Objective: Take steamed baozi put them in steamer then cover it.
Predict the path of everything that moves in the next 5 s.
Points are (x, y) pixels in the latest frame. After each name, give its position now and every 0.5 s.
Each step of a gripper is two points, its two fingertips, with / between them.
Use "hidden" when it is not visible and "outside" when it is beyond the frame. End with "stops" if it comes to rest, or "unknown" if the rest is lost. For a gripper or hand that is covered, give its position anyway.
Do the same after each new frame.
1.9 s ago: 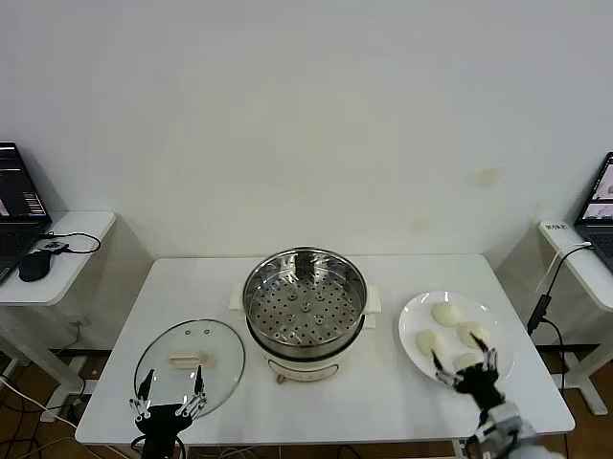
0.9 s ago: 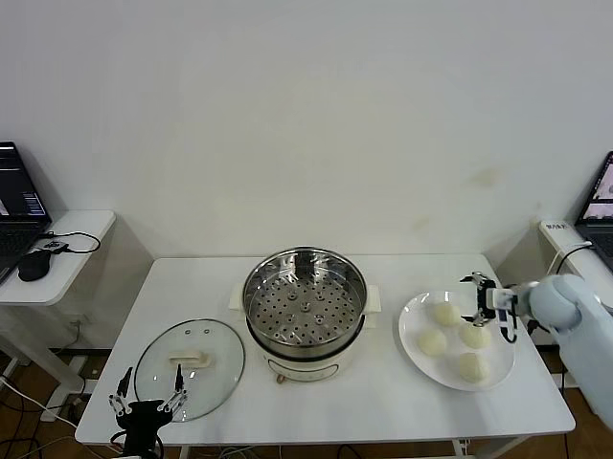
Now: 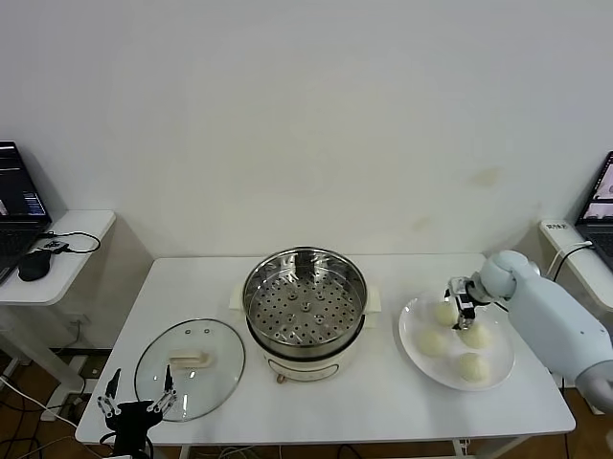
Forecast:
white baozi: (446, 314) (444, 313) (426, 271) (382, 246) (322, 254) (305, 273) (305, 278) stops
robot's left gripper: (119, 371)/(168, 367) (118, 369)/(167, 365) (121, 364)/(169, 360) (117, 356)/(166, 351) (114, 356)/(163, 351) (113, 356)/(162, 351) (112, 353)/(162, 348) (109, 351)/(159, 347) (109, 355)/(159, 352) (103, 359)/(154, 356) (97, 360)/(148, 357)
robot's right gripper: (447, 301)/(452, 328) (447, 301)/(451, 321) (429, 254)/(434, 275) (346, 225)/(355, 247) (302, 258)/(320, 274) (295, 271)/(316, 283) (291, 263)/(321, 280) (347, 242)/(368, 274) (426, 281)/(439, 317) (447, 319)/(458, 353) (436, 325)/(444, 358)

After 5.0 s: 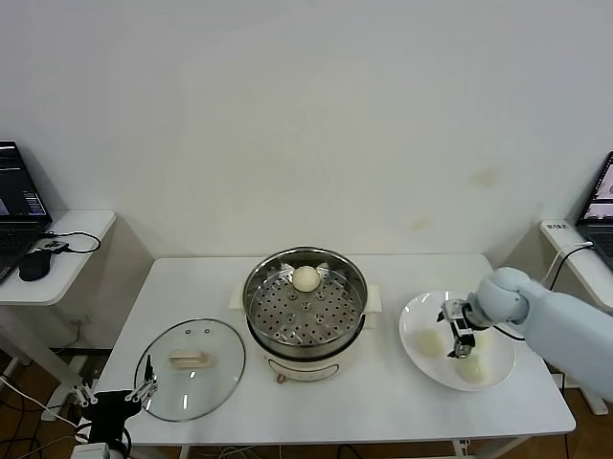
white baozi: (431, 342) (431, 342) (434, 334) (379, 289) (320, 273) (276, 294) (271, 299) stops
robot's left gripper: (97, 360)/(148, 357) (97, 359)/(148, 356) (97, 358)/(149, 355) (101, 353)/(153, 350) (94, 349)/(146, 345) (94, 349)/(146, 344) (96, 345)/(149, 341) (104, 348)/(155, 345) (108, 354)/(159, 352) stops
robot's right gripper: (436, 325)/(444, 358) (430, 329)/(435, 356) (434, 309)/(438, 335) (378, 251)/(381, 280) (299, 265)/(301, 294) (274, 283)/(275, 311) (293, 264)/(298, 298) (386, 272)/(400, 308) (447, 318)/(459, 354) (471, 344)/(483, 380) (475, 352)/(486, 386)

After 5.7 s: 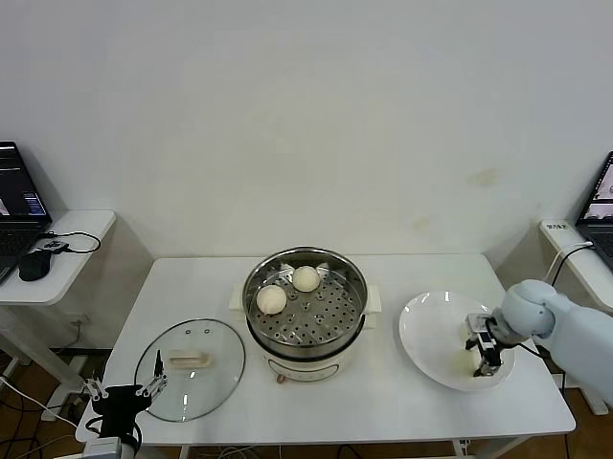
white baozi: (469, 362) (415, 317) (360, 272) (330, 286) (306, 315) (301, 322) stops
robot's left gripper: (108, 355)/(158, 352) (109, 349)/(159, 347) (104, 349)/(155, 346) (96, 349)/(148, 345) (94, 350)/(146, 345) (91, 346)/(143, 342) (98, 342)/(150, 339) (103, 345)/(154, 343) stops
robot's right gripper: (468, 349)/(475, 374) (442, 282)/(446, 307) (356, 249)/(365, 275) (307, 286)/(326, 307) (291, 311)/(315, 327) (299, 282)/(330, 306) (387, 257)/(404, 291) (462, 296)/(472, 330) (482, 313)/(490, 346) (477, 321)/(483, 351) (478, 320)/(482, 345)

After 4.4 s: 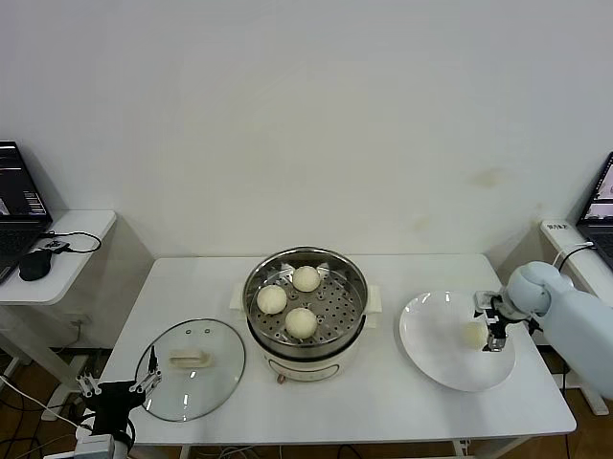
white baozi: (474, 335) (473, 334) (466, 296) (387, 256) (333, 279) (333, 287) (332, 296) stops
robot's left gripper: (101, 350)/(152, 347) (103, 349)/(154, 347) (103, 345)/(155, 343) (101, 344)/(153, 342) (97, 344)/(150, 340) (98, 343)/(150, 339) (101, 341)/(152, 338) (102, 346)/(153, 343) (105, 344)/(156, 344) (137, 344)/(165, 364) (168, 347)/(178, 369)
robot's right gripper: (477, 319)/(483, 351) (477, 323)/(482, 347) (464, 280)/(468, 306) (385, 245)/(389, 274) (338, 268)/(340, 297) (339, 280)/(339, 308) (337, 259)/(335, 295) (343, 226)/(326, 262) (401, 245)/(368, 266) (479, 310)/(439, 318) (503, 336)/(461, 339)

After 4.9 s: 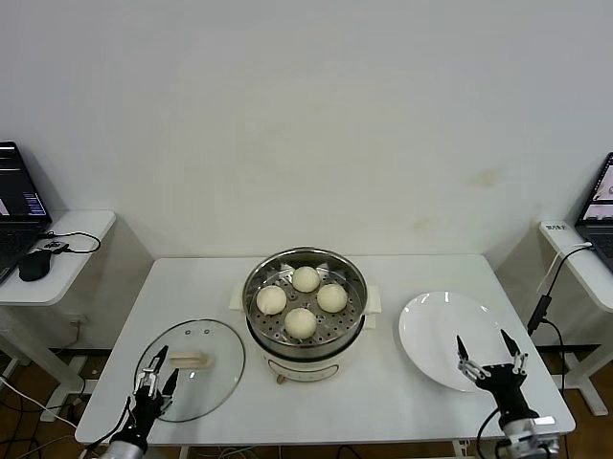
glass lid with cream handle: (190, 370) (190, 370) (188, 368) (185, 364) (172, 358) (154, 330) (186, 308) (236, 296) (275, 291) (299, 294) (305, 296)
robot's left gripper: (165, 347)/(177, 369) (176, 339)/(183, 362) (182, 326)/(188, 348) (186, 329)/(189, 341) (175, 329)/(176, 331) (135, 298)/(136, 300) (177, 270)/(179, 272) (226, 262)/(227, 264) (272, 254)/(272, 256) (294, 257)/(295, 259) (304, 260)/(304, 262)
robot's right gripper: (500, 331)/(459, 336) (507, 349)/(465, 351) (508, 361)/(466, 363) (505, 364)/(463, 367) (500, 364)/(459, 368) (488, 363)/(448, 369) (475, 365)/(435, 373) (463, 367)/(424, 376) (457, 370)/(419, 380) (454, 373)/(415, 384) (452, 375)/(414, 386)

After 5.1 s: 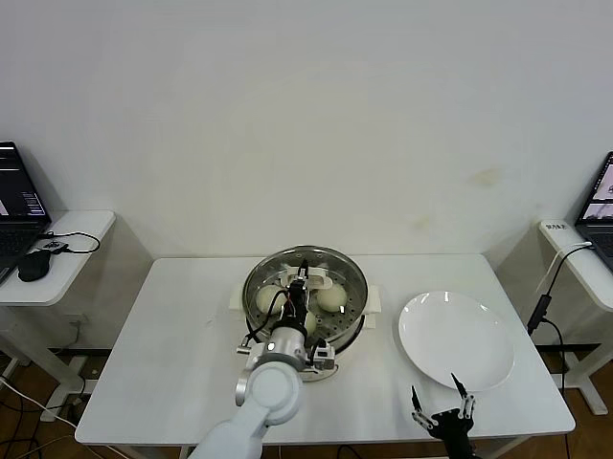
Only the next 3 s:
robot's left gripper: (305, 260)/(305, 263) (303, 263)/(304, 266) (301, 259)/(303, 270) (278, 262)/(290, 289) (200, 317)/(243, 334) (158, 383)/(205, 382) (157, 407)/(202, 402)
robot's right gripper: (452, 375)/(414, 386) (449, 376)/(412, 388) (446, 376)/(409, 388) (446, 377)/(409, 389) (447, 376)/(410, 389) (443, 380)/(406, 394) (435, 382)/(398, 398)

